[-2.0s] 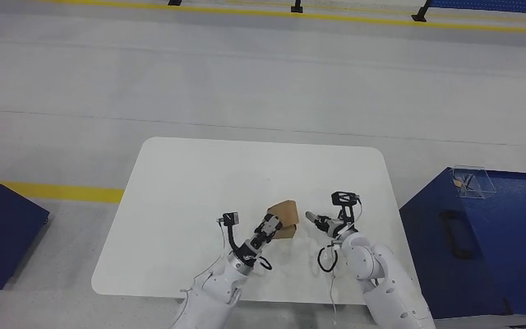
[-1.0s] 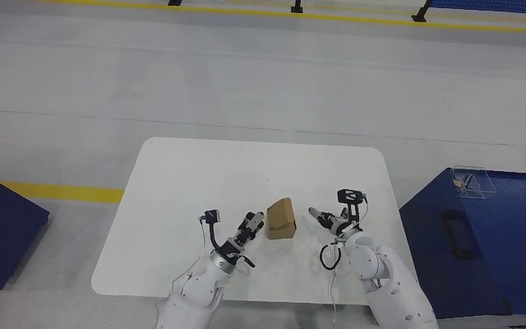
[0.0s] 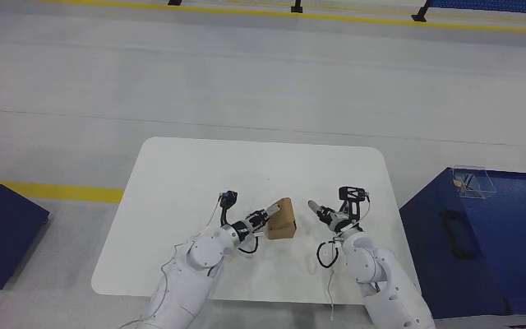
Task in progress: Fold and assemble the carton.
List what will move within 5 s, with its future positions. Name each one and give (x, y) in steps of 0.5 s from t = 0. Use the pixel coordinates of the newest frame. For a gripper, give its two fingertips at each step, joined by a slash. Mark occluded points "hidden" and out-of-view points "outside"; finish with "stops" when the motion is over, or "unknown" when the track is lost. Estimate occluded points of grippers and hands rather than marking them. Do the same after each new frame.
robot's left gripper: (258, 219)/(279, 206) (264, 220)/(282, 208) (267, 223)/(284, 211) stops
robot's right gripper: (308, 202)/(343, 206) (305, 203)/(341, 205) (301, 210)/(337, 209) (302, 205)/(339, 206) (298, 207)/(335, 207) (296, 208)/(333, 208) (295, 210)/(331, 210) (293, 211)/(330, 210) (299, 205)/(335, 206) (297, 207)/(335, 208) (294, 211)/(331, 211)

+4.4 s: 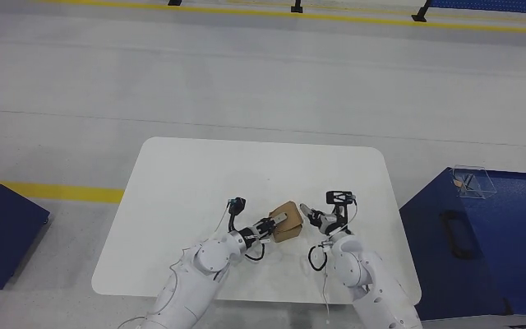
robot's left gripper: (269, 225)/(286, 214) (270, 225)/(286, 214) (270, 225)/(286, 215) (269, 227)/(285, 216) (268, 227)/(286, 216) (267, 228)/(285, 216) (259, 221)/(281, 211) (257, 212)/(285, 234) (264, 208)/(287, 248) (275, 203)/(293, 244) (283, 212)/(293, 233)
robot's right gripper: (299, 206)/(336, 207) (295, 210)/(332, 210) (294, 213)/(331, 212) (295, 212)/(332, 211) (296, 211)/(333, 211) (294, 213)/(329, 211) (293, 216)/(330, 214) (298, 215)/(334, 212) (314, 209)/(349, 214) stops

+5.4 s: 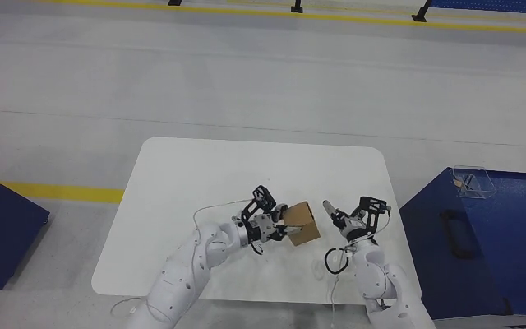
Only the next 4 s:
brown cardboard carton: (301, 224) (296, 244) (274, 236) (274, 236) (274, 236) (275, 235) (277, 232) stops
robot's left gripper: (289, 210)/(301, 228) (281, 237)/(292, 236) (251, 224)/(278, 223) (274, 216)/(293, 242) (278, 223)/(278, 223) (279, 219)/(279, 219) (280, 218)/(280, 219) (280, 209)/(280, 209) (257, 196)/(286, 227)

